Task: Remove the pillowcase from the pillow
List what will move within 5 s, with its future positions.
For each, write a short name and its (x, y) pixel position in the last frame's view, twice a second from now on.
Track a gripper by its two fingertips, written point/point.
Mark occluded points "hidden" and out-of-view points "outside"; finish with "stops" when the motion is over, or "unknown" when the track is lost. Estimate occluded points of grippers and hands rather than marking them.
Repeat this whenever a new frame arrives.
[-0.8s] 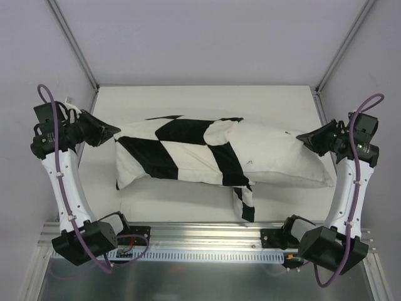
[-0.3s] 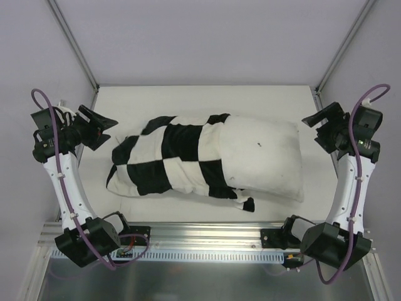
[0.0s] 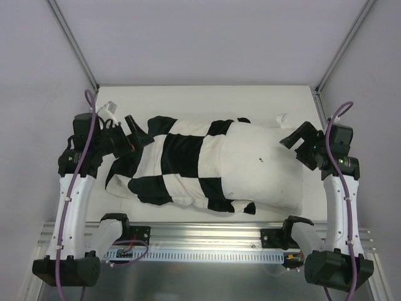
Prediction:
black and white checkered pillowcase: (176, 164) (177, 164) (177, 161) (174, 157) (167, 155) (156, 152) (158, 153) (158, 150) (160, 147) (166, 150) (159, 153)
white pillow: (227, 165) (227, 165) (227, 160) (226, 152) (233, 150) (240, 153) (240, 149) (234, 146) (237, 139) (236, 138) (236, 143)
robot's left gripper: (135, 145)/(152, 138) (177, 187)/(194, 194) (190, 186)/(210, 195) (193, 182)/(193, 182) (157, 156)/(158, 156) (134, 132)/(135, 132) (155, 131)/(156, 130) (160, 117)/(161, 117) (160, 117)/(161, 117) (148, 112)/(148, 112) (117, 113)/(118, 113)
robot's right gripper: (282, 142)/(298, 156) (270, 166)/(287, 178) (261, 165)/(279, 176) (271, 159)/(272, 159) (281, 138)/(281, 138) (293, 132)/(293, 132) (275, 121)/(284, 128) (256, 138)/(278, 132) (250, 152)/(253, 151) (296, 125)/(297, 125) (294, 141)/(294, 141)

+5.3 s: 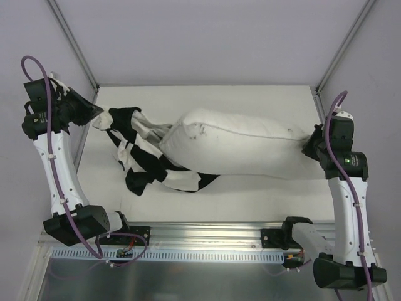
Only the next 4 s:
black and white checkered pillowcase: (146, 152) (134, 146) (133, 150) (139, 155) (139, 155) (137, 154) (133, 154) stops
white pillow: (239, 145) (246, 151) (240, 146) (244, 171) (243, 168) (241, 153) (248, 137) stops
robot's left gripper: (101, 109)/(102, 109) (87, 104)/(88, 104) (81, 105)/(95, 91) (127, 133)/(149, 125) (149, 147)/(158, 144) (129, 142)/(129, 142) (123, 136)/(124, 135) (118, 124)/(138, 114) (127, 139)/(147, 134)
robot's right gripper: (307, 147)/(308, 147) (304, 144)/(304, 144) (288, 132)/(305, 146) (283, 144)/(302, 156) (266, 166)/(280, 179) (274, 147)/(276, 149) (274, 122)/(280, 127) (276, 116)/(297, 127) (291, 147)/(316, 157)

